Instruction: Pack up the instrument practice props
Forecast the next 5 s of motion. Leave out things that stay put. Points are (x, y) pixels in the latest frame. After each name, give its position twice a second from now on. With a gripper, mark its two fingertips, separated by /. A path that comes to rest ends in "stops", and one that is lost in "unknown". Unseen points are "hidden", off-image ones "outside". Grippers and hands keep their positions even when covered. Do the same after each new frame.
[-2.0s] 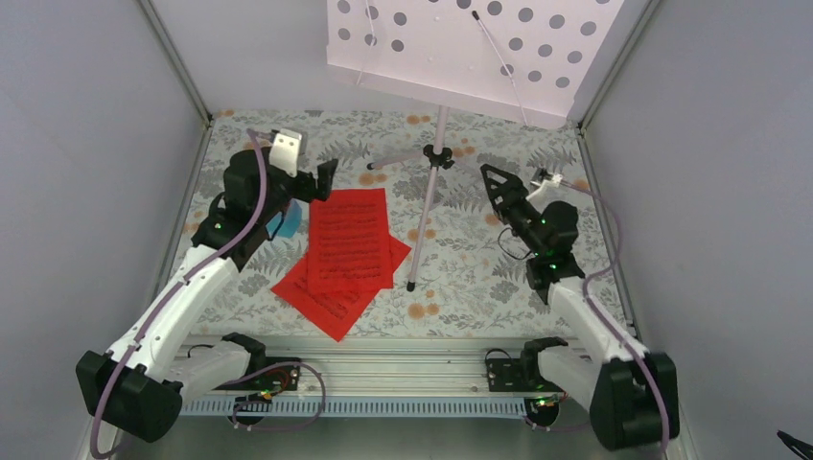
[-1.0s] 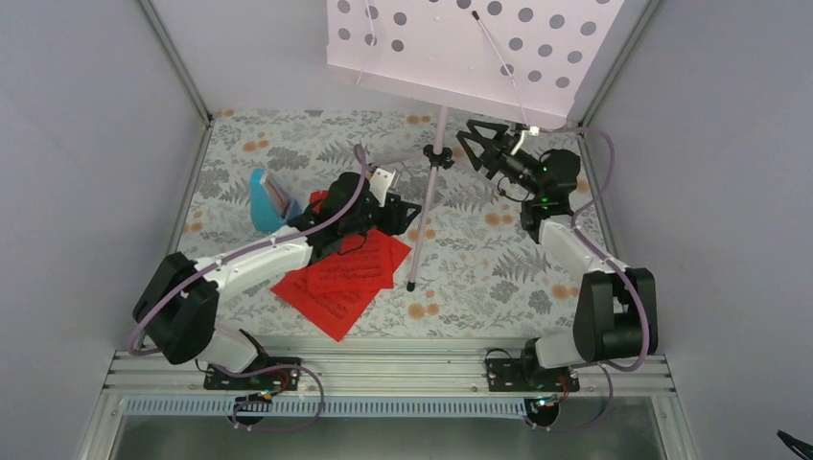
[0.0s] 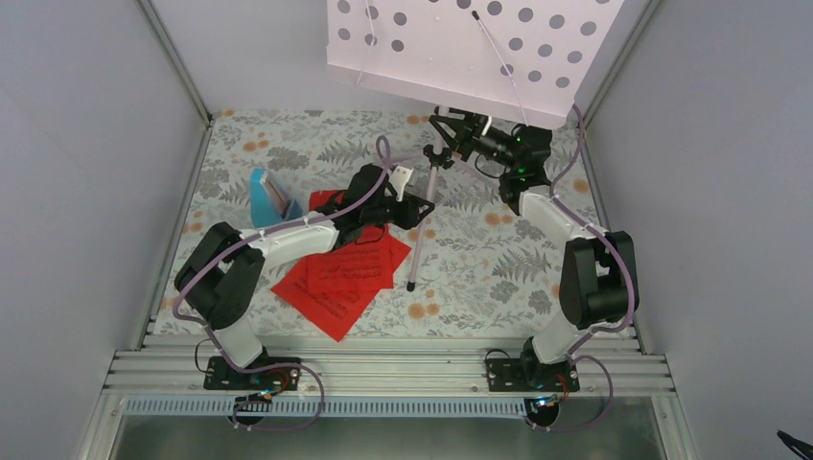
pink music stand: (460, 91) (461, 91) (464, 93) (462, 93) (468, 95) (475, 98) (474, 101) (473, 102) (473, 103) (479, 105) (491, 108)
red music sheet: (349, 240) (349, 240) (349, 240) (346, 256) (346, 263) (346, 263) (345, 263) (343, 265) (340, 266) stops
red music sheet: (340, 271) (340, 271) (340, 271) (334, 281) (332, 283) stops
robot's left gripper: (425, 203)/(434, 206) (432, 205)/(435, 206) (436, 202)/(439, 204) (438, 198)/(441, 200) (442, 195)/(445, 198) (444, 198)/(447, 200) (438, 183)/(447, 191) (423, 176)/(444, 193) (430, 165)/(448, 193) (440, 169)/(451, 191) (447, 170)/(458, 192)
robot's right gripper: (431, 118)/(436, 110) (431, 116)/(434, 112) (434, 120)/(438, 116) (433, 128)/(437, 124) (438, 127)/(442, 123) (443, 130)/(448, 127) (439, 135)/(444, 132) (437, 138)/(441, 134) (437, 139)/(441, 136) (440, 140)/(445, 137) (450, 140)/(455, 137)

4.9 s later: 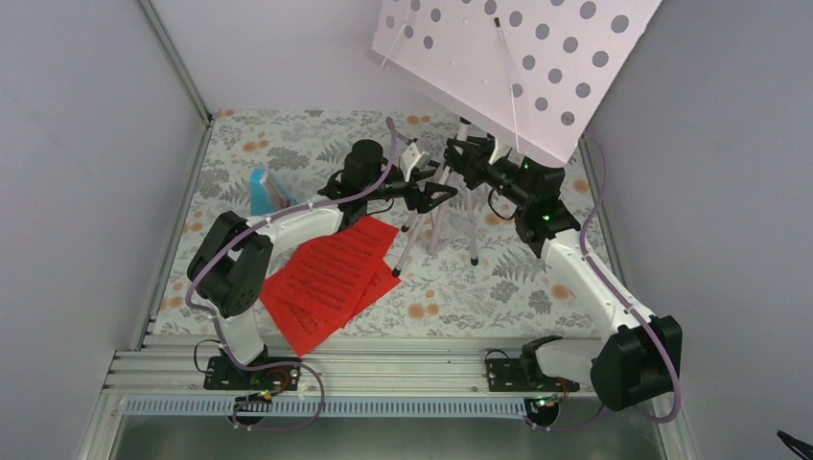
pink music stand: (489, 107) (501, 119) (512, 131) (506, 148) (490, 167) (485, 177) (479, 182) (480, 187) (478, 197) stops
red music sheet: (337, 271) (334, 271) (331, 272) (329, 276) (327, 281) (323, 278) (319, 273) stops
red music sheet: (329, 286) (325, 287) (321, 289) (316, 292) (310, 295) (305, 296) stops
robot's left gripper: (446, 170)/(457, 192) (454, 173)/(465, 193) (448, 190)/(462, 204) (451, 210)/(460, 216) (448, 215)/(459, 222) (422, 194)/(446, 205) (397, 193)/(426, 204) (368, 210)/(398, 218) (367, 226)/(396, 235) (383, 266)/(401, 275) (390, 299)/(405, 306)
robot's right gripper: (448, 140)/(453, 137) (461, 140)/(466, 139) (467, 156)/(471, 157) (465, 180)/(468, 183) (461, 190)/(464, 194) (460, 200)/(462, 203) (455, 202)/(459, 207) (460, 187)/(474, 199) (474, 155)/(492, 165) (479, 194)/(493, 202) (460, 270)/(469, 281)

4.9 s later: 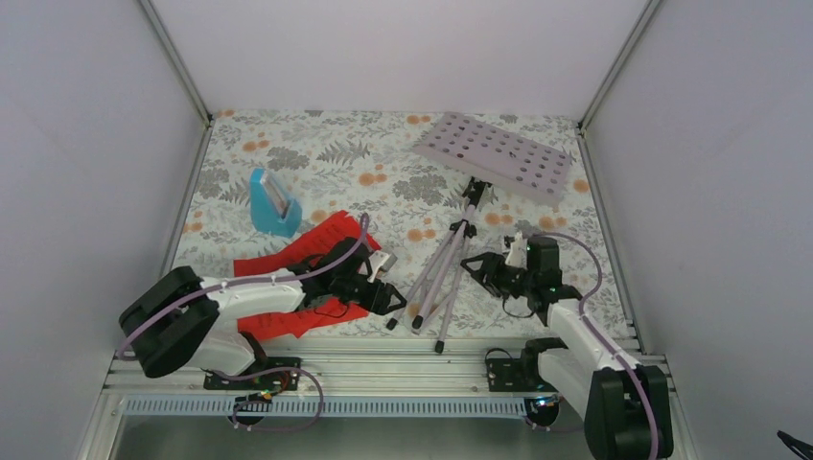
robot's left gripper: (390, 296)/(405, 303) (392, 308)/(404, 313) (409, 317)/(415, 319) (407, 312)/(415, 316) (392, 282)/(412, 291) (388, 274)/(411, 284) (383, 271)/(407, 281) (381, 267)/(406, 277) (374, 236)/(402, 248) (285, 148)/(319, 148) (178, 166)/(220, 151)
robot's right gripper: (461, 263)/(471, 274) (453, 298)/(460, 305) (448, 298)/(450, 300) (447, 284)/(454, 291) (441, 275)/(458, 291) (433, 282)/(452, 298) (433, 282)/(448, 293) (434, 283)/(445, 291) (432, 240)/(459, 250) (507, 158)/(538, 172) (534, 188)/(569, 201)

